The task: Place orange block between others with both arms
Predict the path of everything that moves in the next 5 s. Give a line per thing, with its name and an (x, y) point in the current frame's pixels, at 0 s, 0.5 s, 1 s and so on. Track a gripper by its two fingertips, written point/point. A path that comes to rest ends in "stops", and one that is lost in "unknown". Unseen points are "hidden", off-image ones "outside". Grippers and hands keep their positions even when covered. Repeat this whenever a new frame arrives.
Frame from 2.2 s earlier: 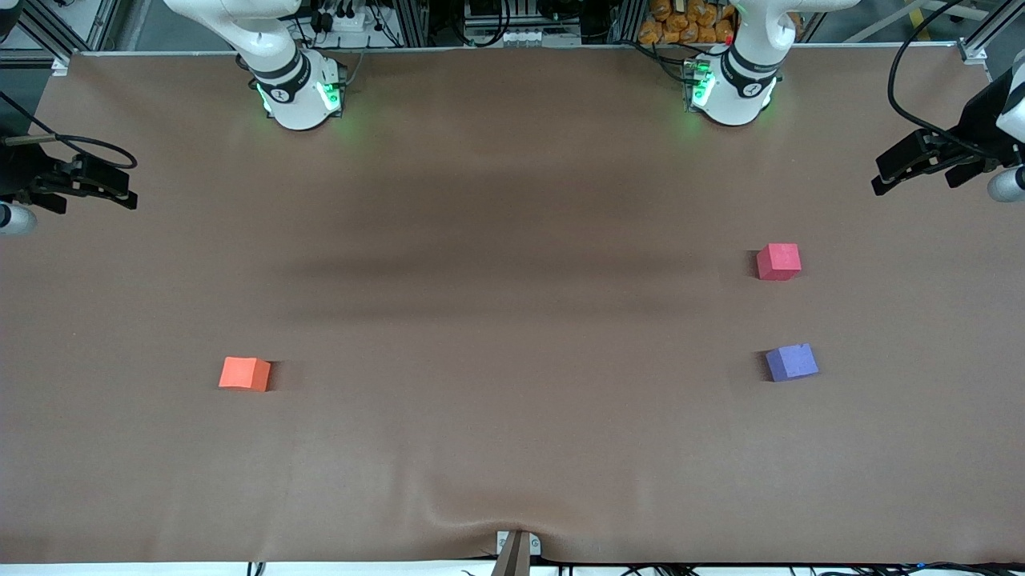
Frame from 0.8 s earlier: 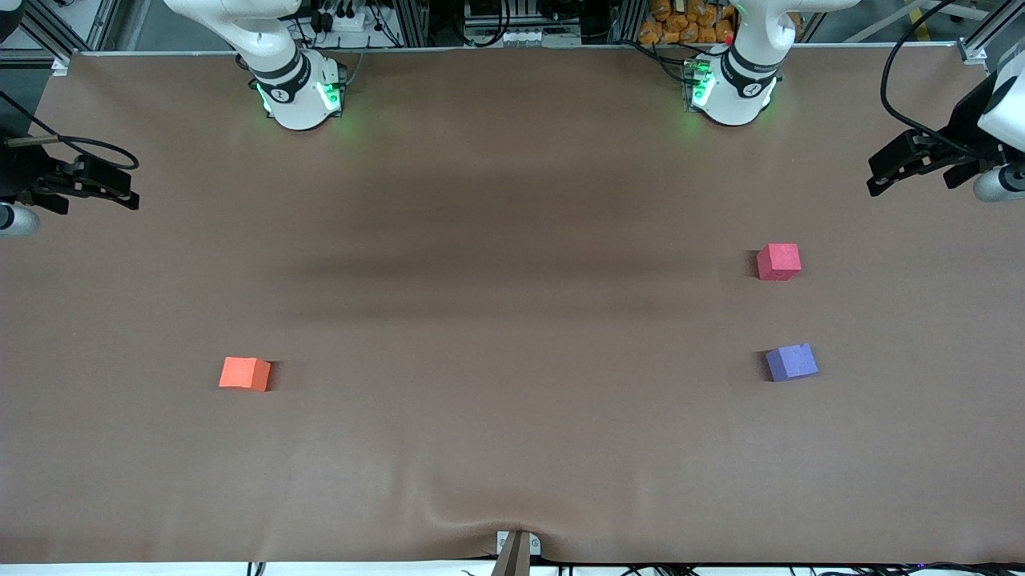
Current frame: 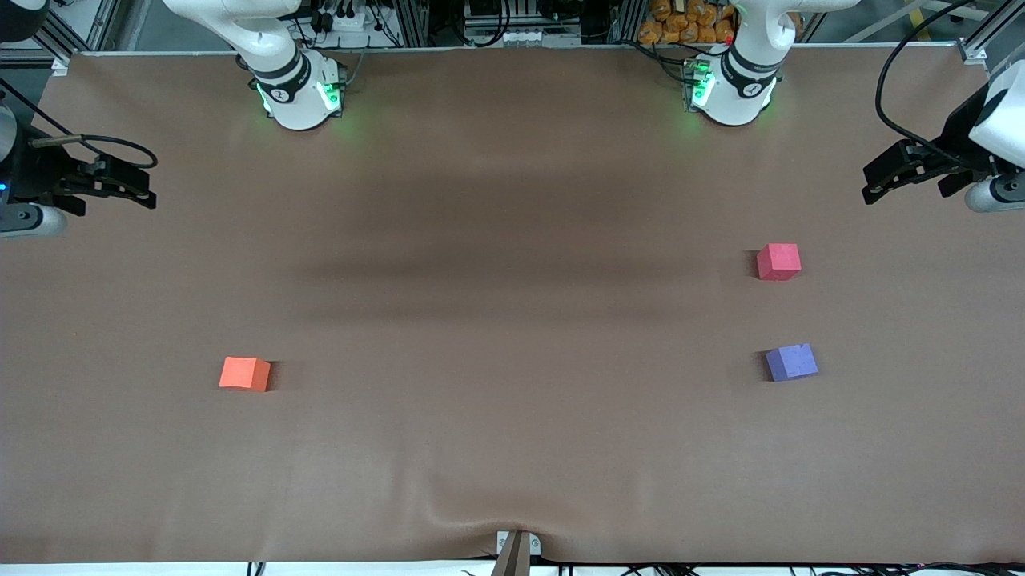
orange block: (245, 374) (245, 374) (245, 374) (245, 374) (245, 374) (245, 374) (245, 374) (245, 374) (245, 375) (244, 376) (274, 365)
robot's left gripper: (868, 198)/(938, 191) (866, 200)/(936, 192) (864, 200)/(934, 193) (874, 196)/(946, 189) (895, 182)/(970, 174) (882, 187)/(955, 180) (881, 194)/(953, 187) (870, 194)/(943, 188) (864, 204)/(935, 198) (864, 213)/(935, 207) (863, 220)/(933, 214)
robot's right gripper: (86, 209)/(151, 202) (103, 206)/(167, 197) (122, 210)/(185, 199) (138, 230)/(199, 220) (154, 276)/(210, 269) (177, 347)/(226, 344) (203, 376)/(247, 375) (211, 374)/(254, 373) (215, 374)/(256, 375) (226, 376)/(253, 378) (252, 369)/(280, 367)

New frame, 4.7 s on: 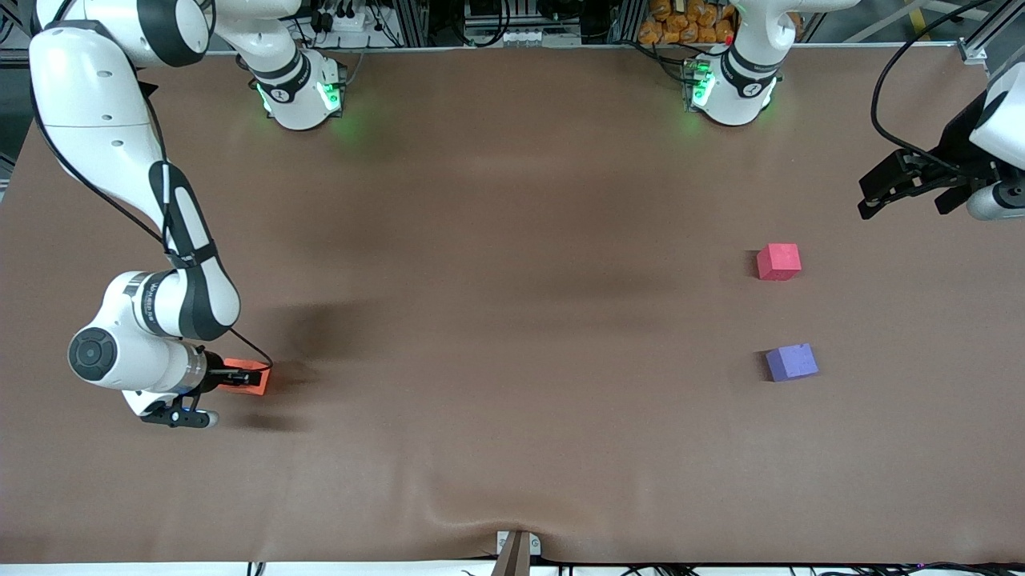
orange block: (243, 376) (293, 359) (402, 324) (452, 317) (502, 310) (511, 309) stops
robot's left gripper: (864, 214)/(935, 208) (863, 222)/(933, 216) (866, 223)/(936, 217) (869, 223)/(939, 217) (870, 225)/(940, 218) (867, 228)/(937, 221) (843, 245)/(910, 240) (817, 253)/(883, 251) (732, 272)/(795, 278) (620, 291)/(674, 306) (552, 297)/(601, 305)
robot's right gripper: (228, 377)/(255, 380) (280, 362)/(307, 358) (393, 323)/(421, 321) (477, 295)/(505, 294) (495, 306)/(522, 307) (498, 308)/(524, 309) (486, 312)/(528, 313) (458, 305)/(506, 309) (360, 329)/(411, 335) (242, 354)/(293, 360) (179, 317)/(232, 322)

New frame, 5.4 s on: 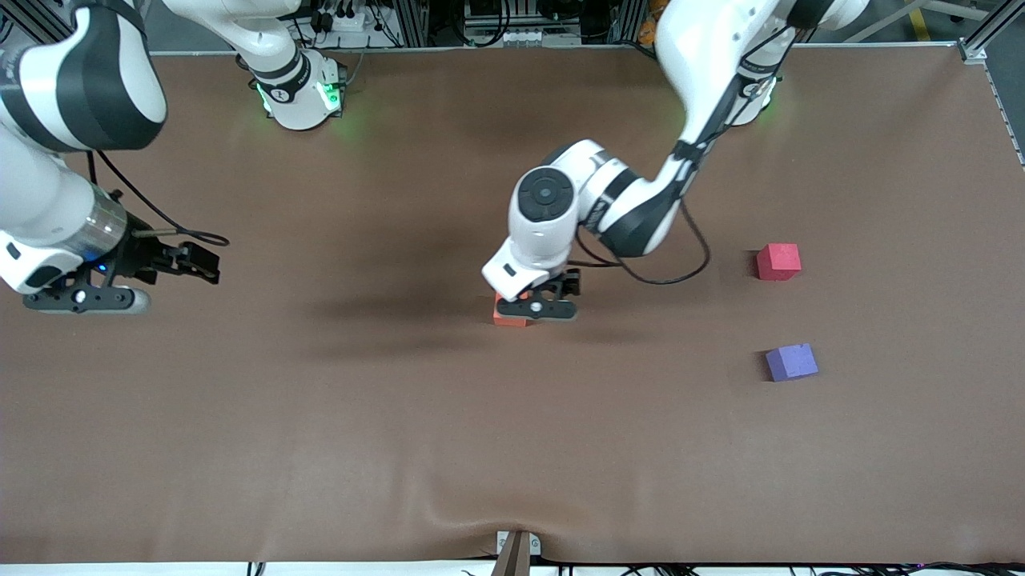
orange block: (511, 309) (511, 309) (511, 309) (511, 309) (511, 309) (535, 314) (648, 322) (770, 311) (777, 312) (785, 313) (786, 314)
robot's left gripper: (512, 293)/(559, 296) (492, 297)/(535, 296) (488, 304)/(530, 302) (490, 306)/(531, 304) (494, 309)/(526, 307) (509, 326)/(535, 324) (643, 326)/(673, 325) (769, 308)/(797, 311) (795, 302)/(821, 306) (780, 312)/(805, 314) (774, 315)/(799, 315)
robot's right gripper: (157, 279)/(214, 279) (130, 242)/(191, 242) (81, 208)/(147, 208) (64, 224)/(130, 220) (72, 238)/(135, 237) (76, 232)/(139, 230) (80, 219)/(143, 217) (78, 195)/(143, 191) (86, 199)/(151, 195) stops

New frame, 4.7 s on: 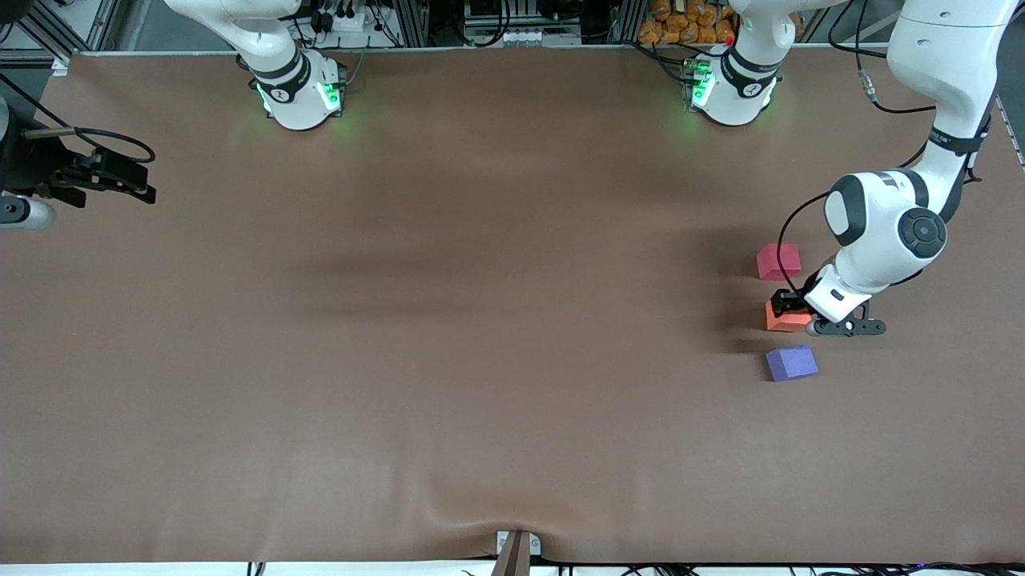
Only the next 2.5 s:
robot's left gripper: (778, 314)/(802, 314) (772, 315)/(797, 315) (775, 320)/(817, 319) (825, 294)/(878, 295) (879, 238)/(943, 235) (888, 202)/(956, 197)

